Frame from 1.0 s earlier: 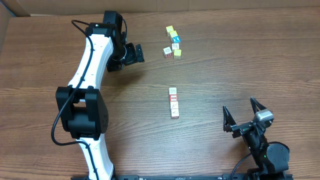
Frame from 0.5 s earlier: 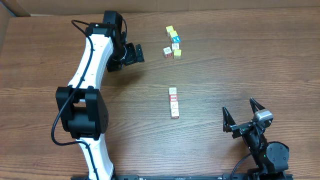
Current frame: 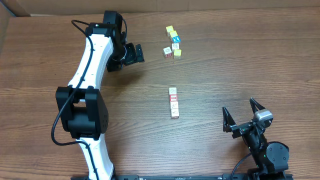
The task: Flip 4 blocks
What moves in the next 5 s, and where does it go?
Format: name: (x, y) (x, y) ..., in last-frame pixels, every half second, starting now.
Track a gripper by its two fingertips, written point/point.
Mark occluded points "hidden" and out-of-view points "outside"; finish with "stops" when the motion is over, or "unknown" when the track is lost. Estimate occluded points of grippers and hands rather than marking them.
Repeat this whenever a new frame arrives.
robot's left gripper: (121, 69)/(142, 61) (121, 69)/(142, 61) (121, 69)/(143, 61) (124, 58)/(148, 53) (100, 66)/(130, 61) (86, 81)/(120, 76) (77, 95)/(110, 87) (92, 99)/(118, 93) (92, 87)/(116, 85) (90, 97)/(112, 95) (95, 107)/(116, 103)

